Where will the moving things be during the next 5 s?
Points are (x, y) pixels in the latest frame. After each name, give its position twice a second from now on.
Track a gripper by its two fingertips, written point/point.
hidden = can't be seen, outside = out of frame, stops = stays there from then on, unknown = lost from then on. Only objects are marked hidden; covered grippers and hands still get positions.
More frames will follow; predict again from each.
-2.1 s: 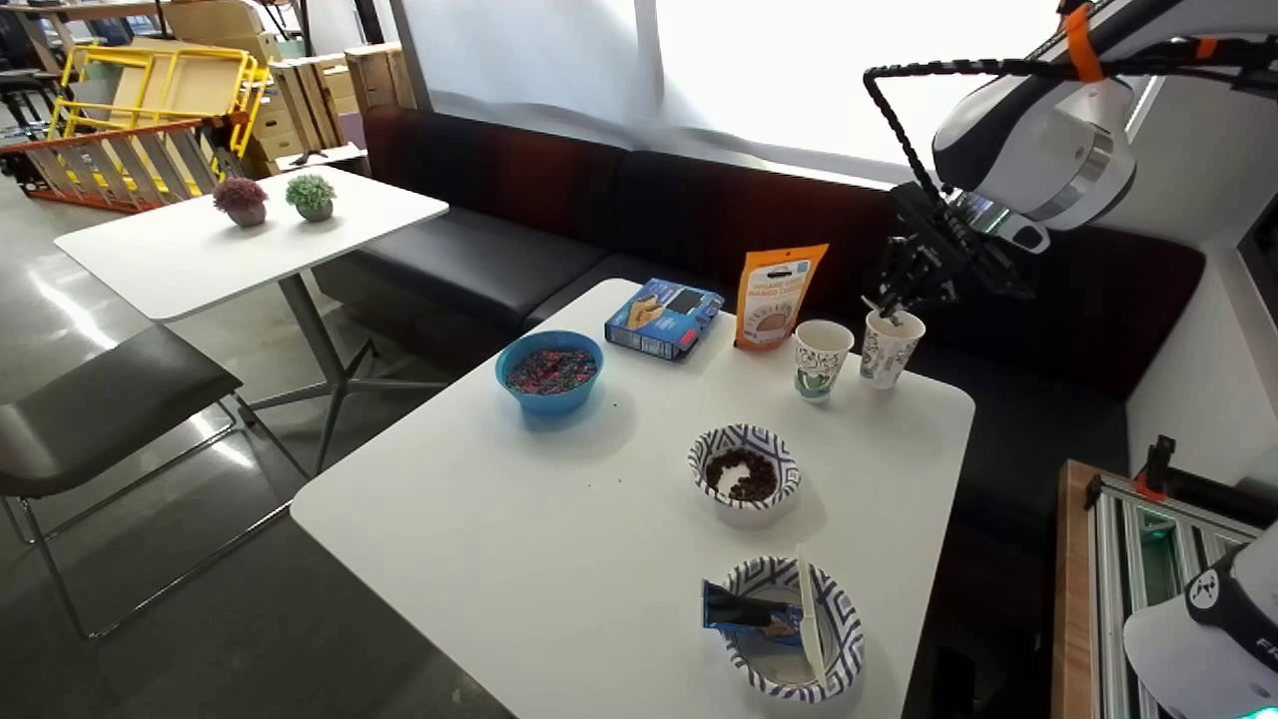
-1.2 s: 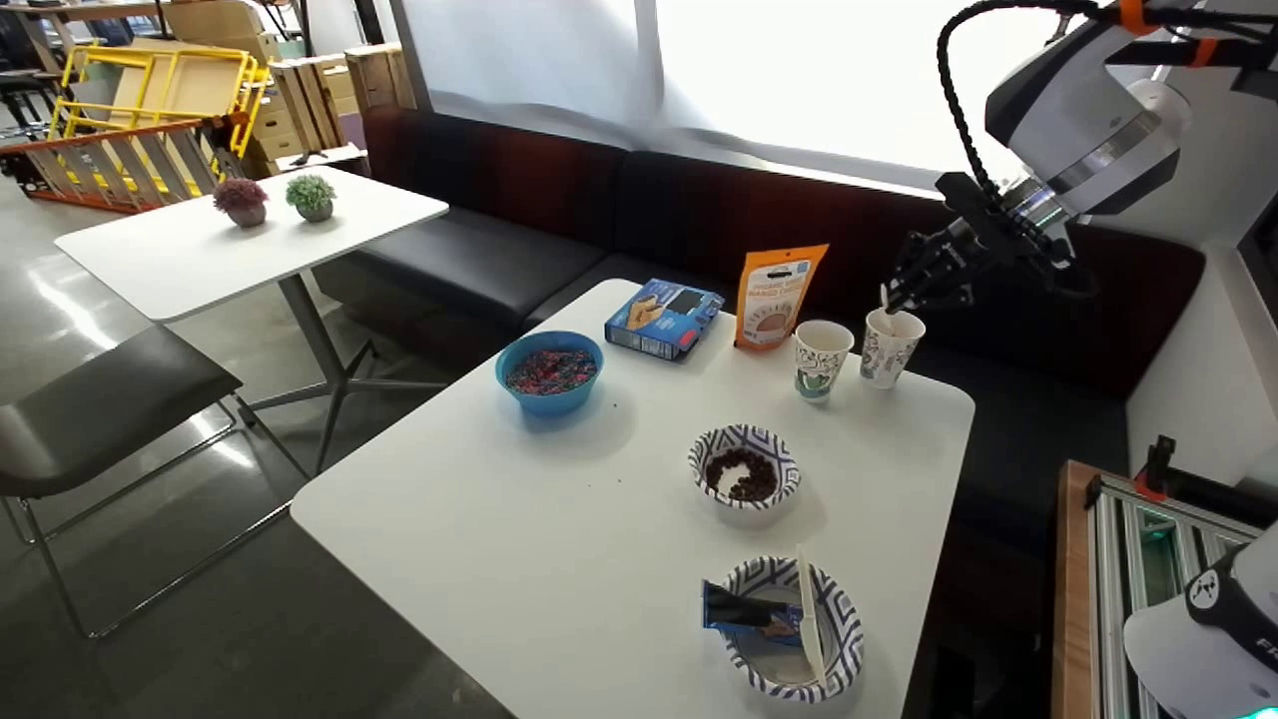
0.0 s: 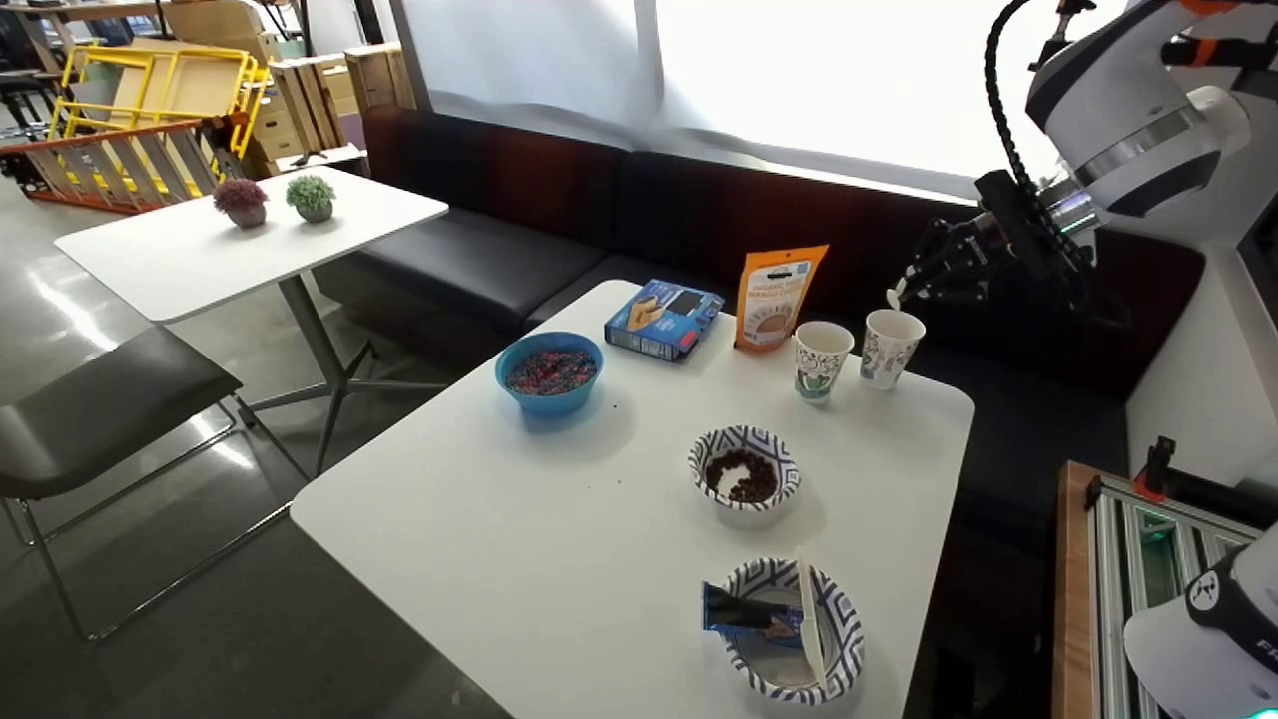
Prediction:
white plastic utensil: (897, 294) (844, 273) (776, 347) (771, 365) (767, 391) (748, 440) (734, 471) (731, 495) (738, 485) (750, 479) (765, 462)
gripper: (900, 299)/(895, 292) (846, 277)/(839, 270) (773, 344)/(764, 340) (770, 346)/(761, 342) (767, 372)/(758, 368) (746, 422)/(737, 419) (724, 462)/(715, 460) (728, 478)/(718, 476) (734, 473)/(725, 471) (748, 469)/(715, 462) (774, 467)/(711, 449)

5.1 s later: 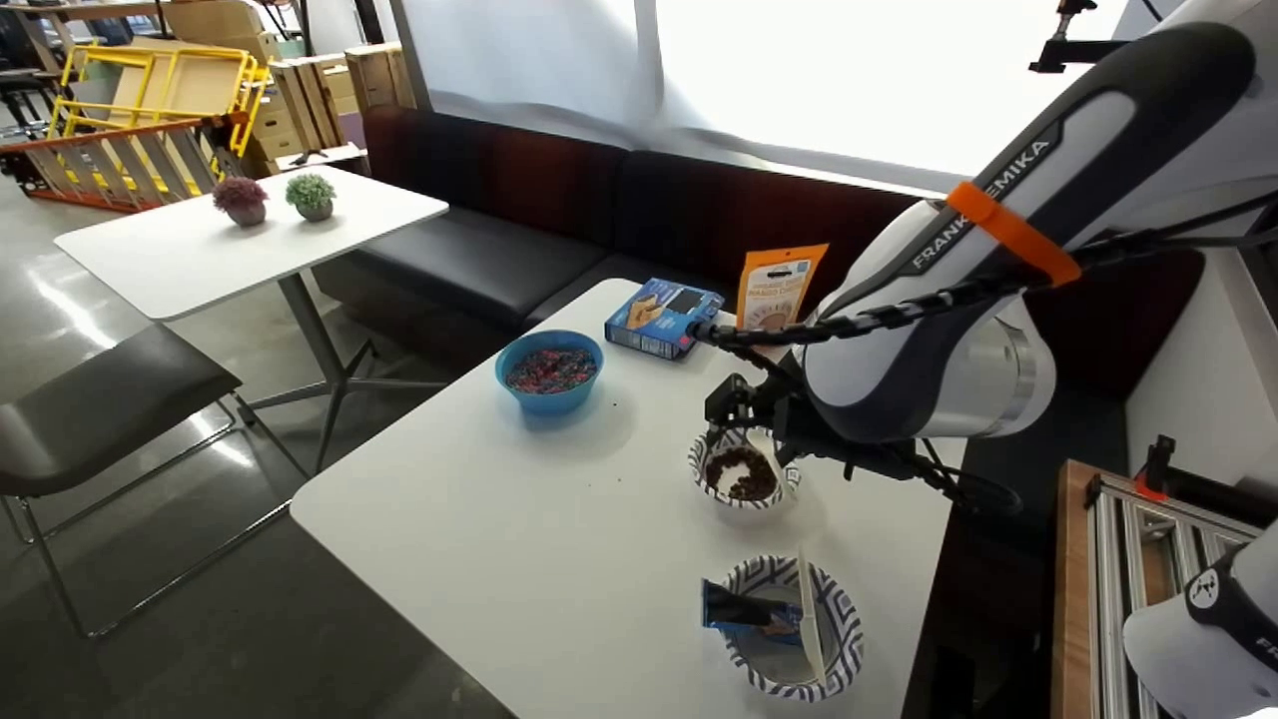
white plastic utensil: (769, 459) (765, 458) (775, 459) (794, 463) (794, 467) (783, 471) (776, 479) (769, 487) stops
gripper: (774, 463)/(711, 444) (773, 453)/(710, 435) (774, 457)/(711, 444) (786, 450)/(726, 449) (800, 462)/(746, 484) (775, 456)/(727, 490) (769, 465)/(723, 501) (775, 482)/(728, 519) stops

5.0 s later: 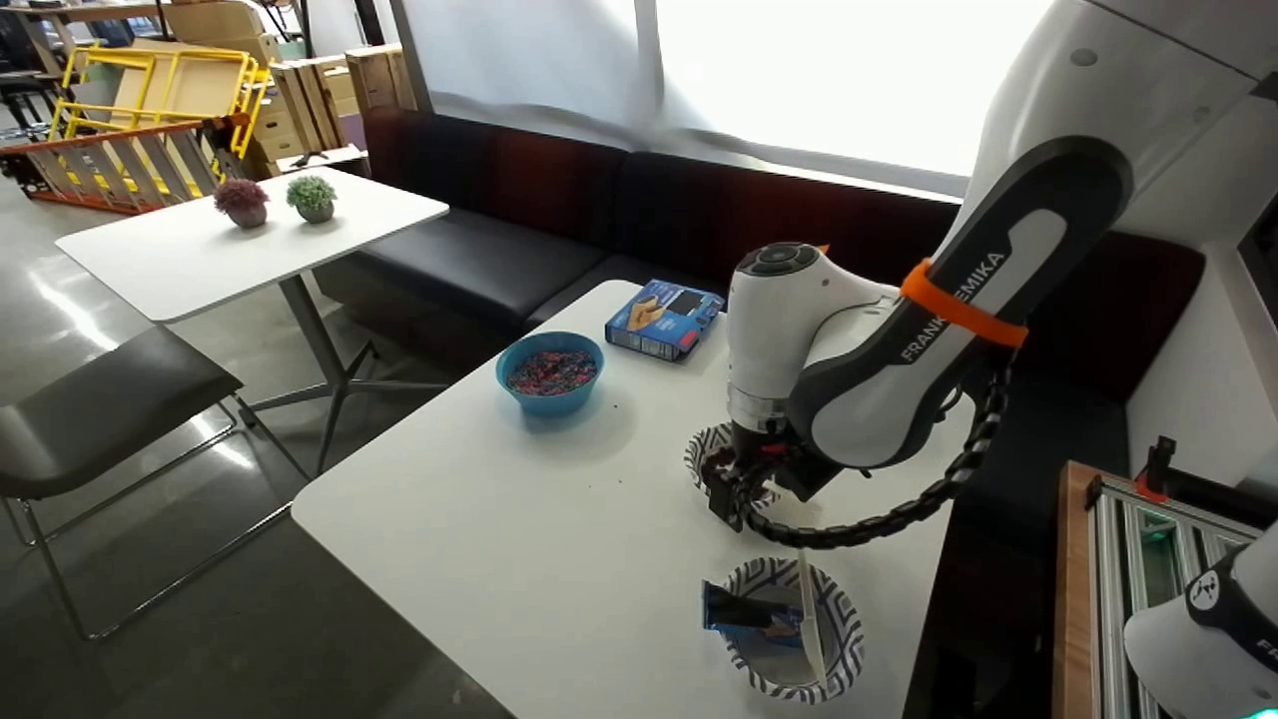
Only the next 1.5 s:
gripper: (780, 486)/(735, 524) (755, 475)/(713, 520) (747, 485)/(699, 533) (733, 498)/(667, 535)

